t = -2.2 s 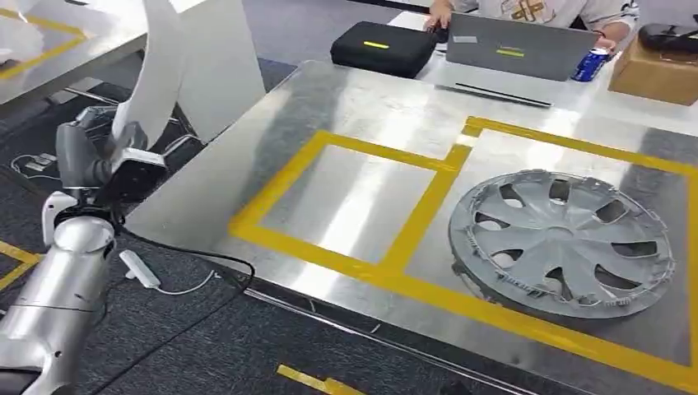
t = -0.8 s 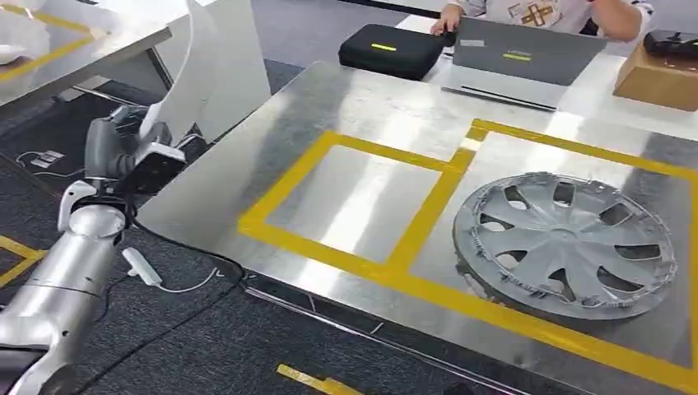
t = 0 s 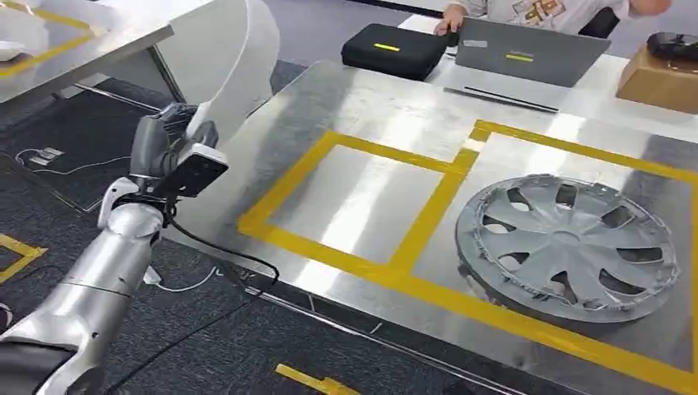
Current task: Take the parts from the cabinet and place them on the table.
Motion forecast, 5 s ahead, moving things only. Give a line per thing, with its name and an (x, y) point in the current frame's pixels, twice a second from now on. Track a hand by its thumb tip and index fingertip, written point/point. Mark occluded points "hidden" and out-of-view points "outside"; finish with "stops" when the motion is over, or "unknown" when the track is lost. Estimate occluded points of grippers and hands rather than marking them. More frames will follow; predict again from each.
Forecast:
white curved plastic cover: (241, 68) (276, 75) (286, 76) (284, 77) (283, 79) (281, 82) stops
left robot hand: (209, 123)/(195, 108) (238, 127)/(224, 111) (245, 131)/(232, 114) (245, 132)/(232, 116) (244, 134)/(231, 117) (244, 135)/(230, 118) (245, 133)/(230, 117) (244, 133)/(230, 117) (243, 134)/(228, 119) stops

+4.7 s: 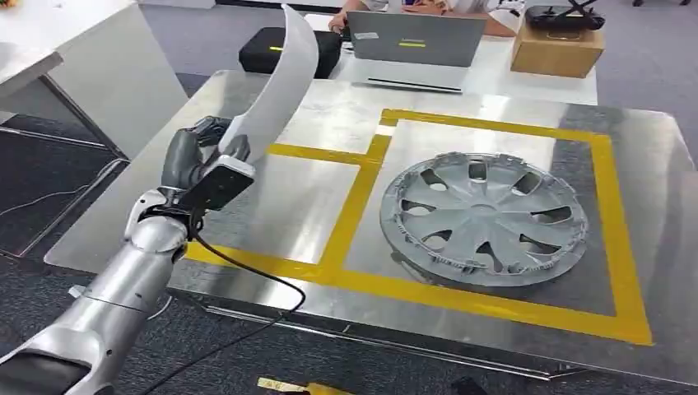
white curved plastic cover: (281, 84) (280, 79) (230, 79) (205, 96) (189, 112) (173, 122) (168, 127) (173, 132) (177, 138) (234, 170) (264, 170)
left robot hand: (243, 136)/(228, 121) (244, 133)/(229, 118) (208, 129)/(192, 118) (189, 140)/(171, 131) (176, 152)/(158, 145) (165, 159)/(146, 153) (162, 163)/(143, 157) (166, 168)/(147, 162) (170, 173)/(151, 167) (168, 175)/(158, 156) (189, 183)/(184, 172)

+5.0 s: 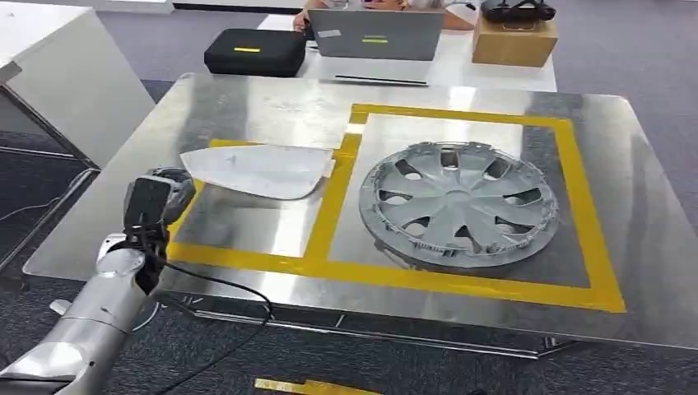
white curved plastic cover: (264, 170) (258, 183) (260, 175) (270, 166) (254, 155) (260, 139) (265, 123) (265, 111) (275, 102) (279, 90) (284, 78)
left robot hand: (189, 183)/(184, 172) (170, 159)/(131, 133) (178, 136)/(167, 111) (187, 136)/(177, 111) (209, 135)/(201, 110) (225, 141)/(218, 116) (238, 147)/(232, 122) (243, 157)/(239, 132) (248, 166)/(247, 137) (243, 192)/(253, 143) (238, 218)/(258, 148)

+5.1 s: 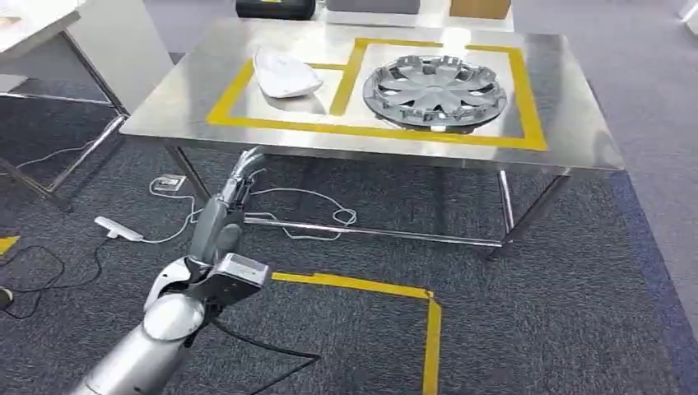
white curved plastic cover: (285, 75) (294, 56) (295, 41) (291, 36) (296, 32) (298, 30) (298, 31) (284, 32) (281, 30) (245, 35) (201, 40)
left robot hand: (237, 224)/(260, 150) (235, 231)/(262, 153) (235, 237)/(263, 157) (238, 240)/(266, 159) (241, 239)/(270, 158) (231, 245)/(259, 166) (231, 255)/(256, 180) (201, 259)/(217, 196) (145, 277)/(135, 246) (143, 313)/(128, 301) outside

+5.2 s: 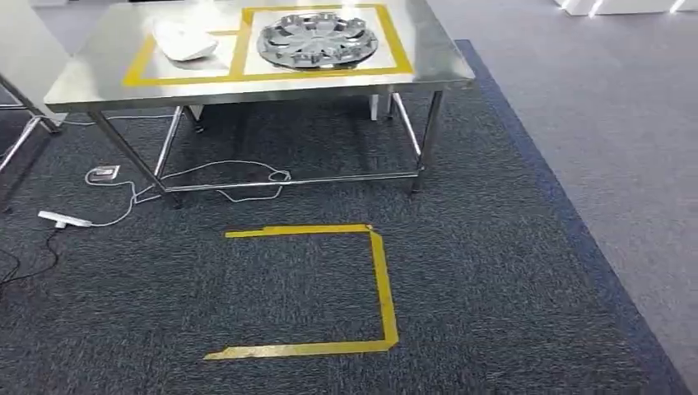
white curved plastic cover: (183, 41) (115, 49) (11, 79) hidden hidden hidden hidden hidden hidden hidden hidden

